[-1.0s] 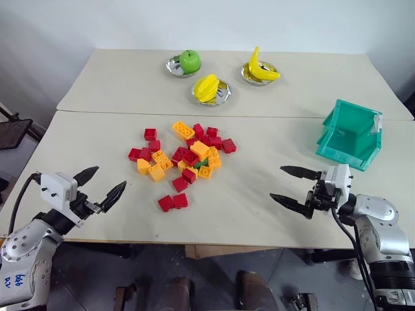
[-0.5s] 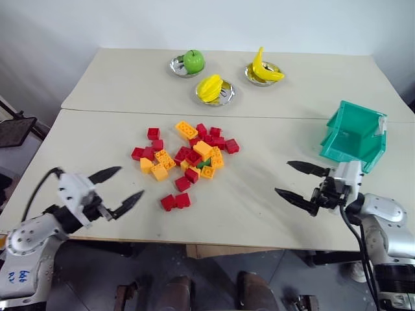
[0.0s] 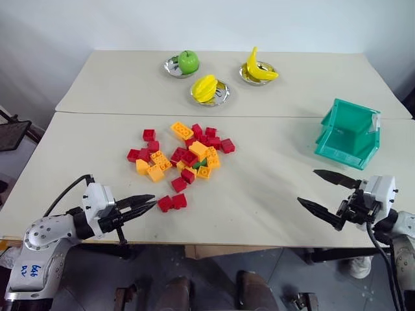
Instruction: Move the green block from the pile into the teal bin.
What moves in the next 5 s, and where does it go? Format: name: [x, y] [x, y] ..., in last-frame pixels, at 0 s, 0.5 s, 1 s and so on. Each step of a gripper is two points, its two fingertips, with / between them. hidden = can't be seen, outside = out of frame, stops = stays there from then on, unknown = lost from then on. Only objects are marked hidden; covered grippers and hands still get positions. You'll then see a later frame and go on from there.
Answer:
green block: [199, 163] [206, 163] [204, 161] [202, 158] [199, 159] [203, 159] [198, 159] [200, 157] [202, 161] [203, 161] [226, 151]
small yellow block: [204, 172] [209, 172] [209, 172] [208, 172] [205, 172] [209, 172] [204, 172] [206, 172] [205, 174] [206, 174] [227, 165]
long yellow block: [182, 130] [189, 130] [184, 127] [180, 125] [175, 125] [181, 125] [175, 126] [176, 126] [176, 126] [177, 125] hidden
yellow block: [198, 150] [206, 150] [199, 141] [193, 132] [189, 133] [194, 132] [187, 133] hidden hidden [191, 132] hidden
left gripper: [155, 196]/[157, 201] [217, 181]/[217, 183] [213, 172]/[213, 174] [210, 163]/[209, 165] [141, 172]/[144, 176] [119, 173]/[138, 188] [194, 149]/[202, 167] [202, 148]/[207, 165] [202, 152]/[206, 169] [202, 155]/[206, 170] [224, 143]/[228, 161]
right gripper: [313, 170]/[297, 198] [299, 168]/[284, 196] [293, 165]/[278, 193] [288, 163]/[272, 190] [280, 163]/[266, 191] [274, 160]/[263, 189] [271, 162]/[260, 190] [274, 166]/[261, 192] [276, 166]/[262, 193] [285, 168]/[270, 194] [305, 175]/[286, 200]

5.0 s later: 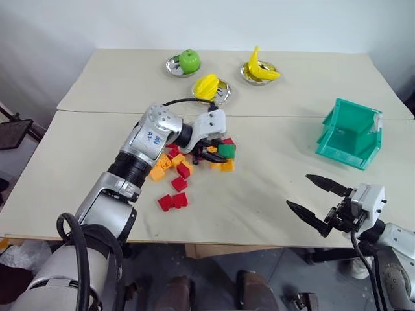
green block: [226, 151] [196, 177] [198, 176] [207, 166] [237, 159] [269, 177] [281, 184] [282, 185] [280, 184] [292, 171] [366, 115]
small yellow block: [227, 165] [198, 192] [200, 189] [202, 189] [204, 189] [202, 190] [201, 190] [203, 189] [201, 190] stops
red block: [179, 184] [171, 190] [172, 189] [174, 189] [175, 189] hidden hidden [173, 189] [171, 190] stops
left gripper: [224, 143]/[228, 161] [198, 168]/[200, 188] [200, 164]/[202, 185] [208, 156]/[211, 174] [237, 147]/[240, 166] [271, 152]/[271, 178] [237, 152]/[241, 183] [150, 174]/[158, 207] [167, 177]/[175, 210] [171, 165]/[183, 198] [172, 152]/[188, 183]
right gripper: [305, 175]/[286, 200] [303, 176]/[285, 201] [301, 174]/[282, 200] [297, 175]/[280, 201] [308, 177]/[291, 202] [334, 188]/[311, 209] [336, 189]/[316, 211] [319, 178]/[307, 203] [276, 168]/[272, 194] [286, 165]/[281, 177] [358, 113]/[351, 115]

